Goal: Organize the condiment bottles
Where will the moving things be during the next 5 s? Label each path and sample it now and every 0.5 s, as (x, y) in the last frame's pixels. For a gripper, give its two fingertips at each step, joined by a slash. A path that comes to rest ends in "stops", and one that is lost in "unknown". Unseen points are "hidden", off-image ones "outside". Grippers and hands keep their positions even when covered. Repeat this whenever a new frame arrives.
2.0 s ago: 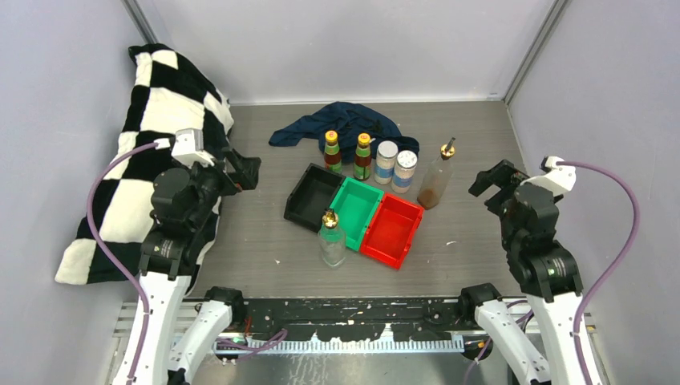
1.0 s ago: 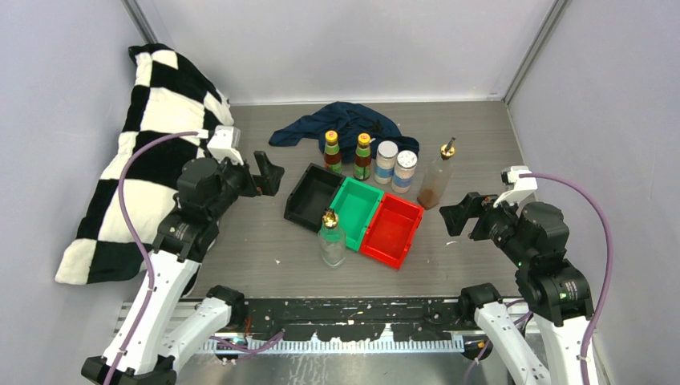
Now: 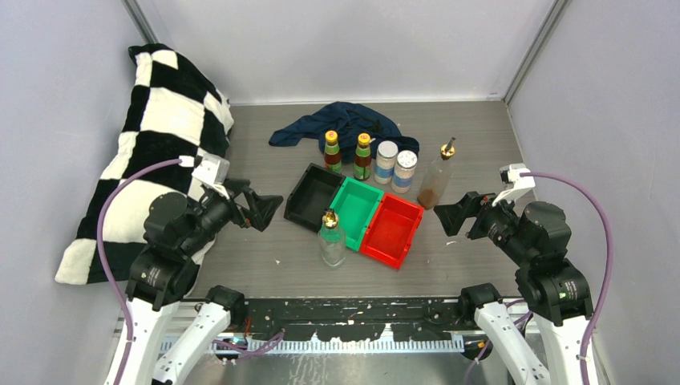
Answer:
robot's left gripper: (252, 180)/(283, 194) (259, 191)/(287, 207) (272, 208)/(293, 233) (277, 208)/(297, 230) (239, 154)/(272, 159) (237, 142)/(272, 141) (236, 136)/(272, 136) (236, 135)/(272, 136) (235, 137)/(272, 137) (233, 140)/(269, 139) (233, 146)/(269, 143)
robot's right gripper: (436, 205)/(463, 201) (435, 205)/(463, 201) (435, 204)/(462, 200) (432, 198)/(458, 194) (414, 214)/(432, 204) (374, 142)/(398, 126) (346, 181)/(371, 151) (342, 220)/(371, 189) (341, 251)/(374, 225) (336, 259)/(369, 236) (328, 263)/(362, 241)

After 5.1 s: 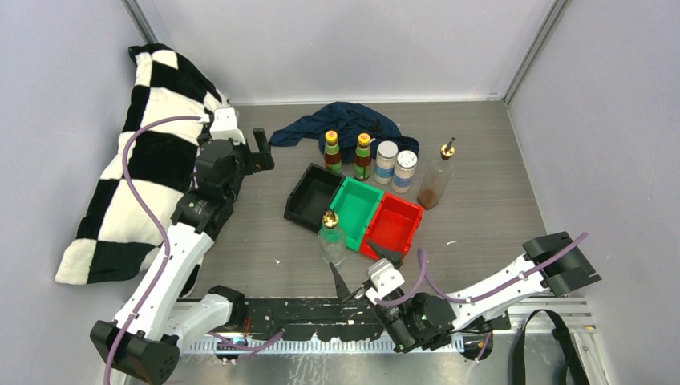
robot's right gripper: (330, 260)/(365, 237) (330, 240)/(363, 220) (318, 244)/(350, 222) (317, 235)/(348, 215) (316, 226)/(346, 207) (314, 225)/(342, 206) (312, 222)/(339, 203) (312, 221)/(339, 203) (316, 220)/(343, 202) (318, 226)/(343, 209) (320, 224)/(332, 215)

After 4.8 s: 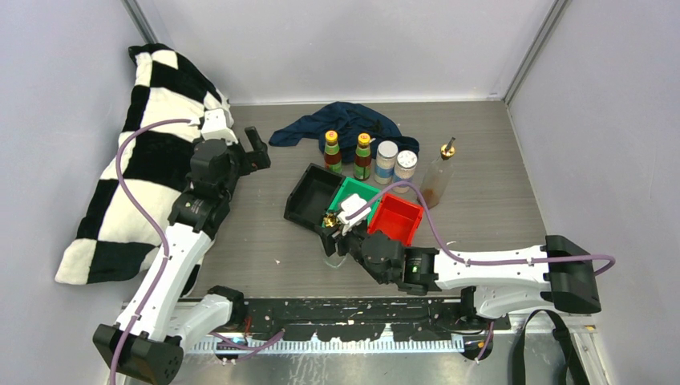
clear glass bottle with gold spout: (333, 241) (333, 241) (333, 242) (333, 244) (327, 242) (314, 226) (308, 203) (306, 183) (306, 174) (311, 169) (314, 170)
robot's right gripper: (317, 225)/(335, 211) (321, 224)/(331, 216) (320, 225)/(330, 217) (317, 228)/(327, 219) (312, 228)/(322, 218) (299, 206)/(309, 197) (294, 176)/(303, 167) (293, 153)/(302, 146) (291, 145)/(299, 137) (298, 144)/(305, 136) (301, 147)/(307, 139)

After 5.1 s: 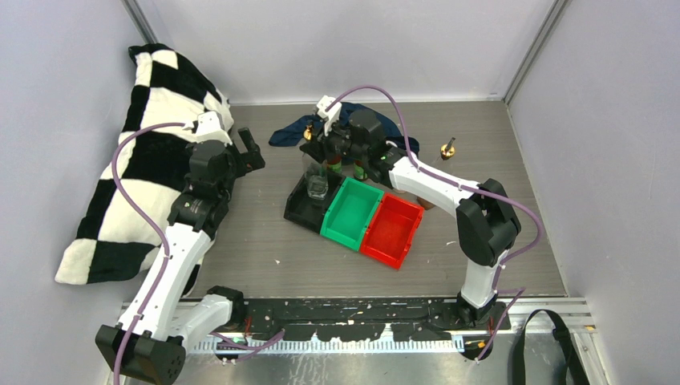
robot's right gripper: (301, 147)/(307, 139) (303, 150)/(309, 142) (299, 151)/(305, 143) (300, 151)/(307, 143) (297, 155)/(312, 138) (299, 155)/(315, 137) (302, 149)/(320, 130) (307, 140)/(327, 120) (320, 148)/(342, 130) (339, 136)/(358, 124) (330, 136)/(347, 122)

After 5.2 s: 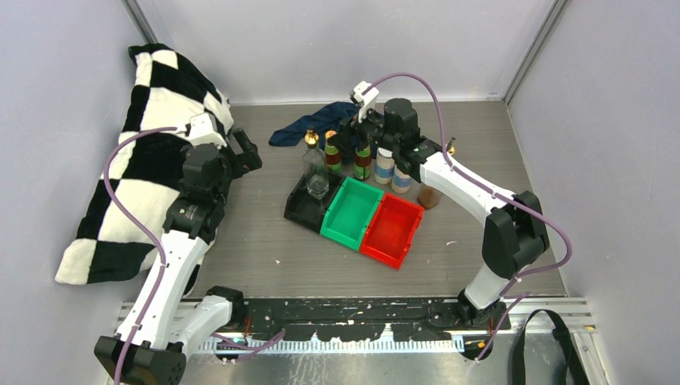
robot's right gripper: (330, 139)/(345, 125) (330, 140)/(344, 127) (328, 133)/(342, 120) (331, 141)/(344, 128) (331, 141)/(344, 128) (330, 144)/(343, 131) (327, 148)/(339, 135) (326, 149)/(337, 137) (324, 148)/(334, 137) stops

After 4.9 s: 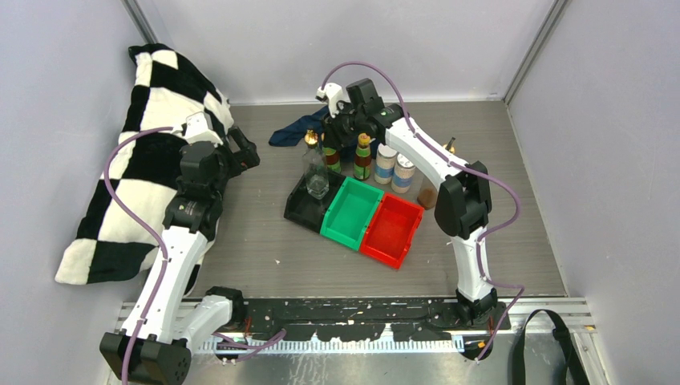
brown sauce bottle with yellow cap: (330, 153) (330, 153) (330, 153) (333, 152) (334, 151) (335, 148) (334, 141) (338, 134) (344, 131) (353, 149) (357, 164)
robot's right gripper: (324, 146)/(330, 138) (322, 143)/(329, 136) (323, 143)/(329, 136) (326, 142)/(333, 135) (328, 141)/(336, 134) (329, 136)/(336, 129) (328, 129)/(335, 122) (329, 119)/(337, 111) (336, 111)/(345, 103) (343, 129)/(352, 119) (352, 162)/(361, 152)

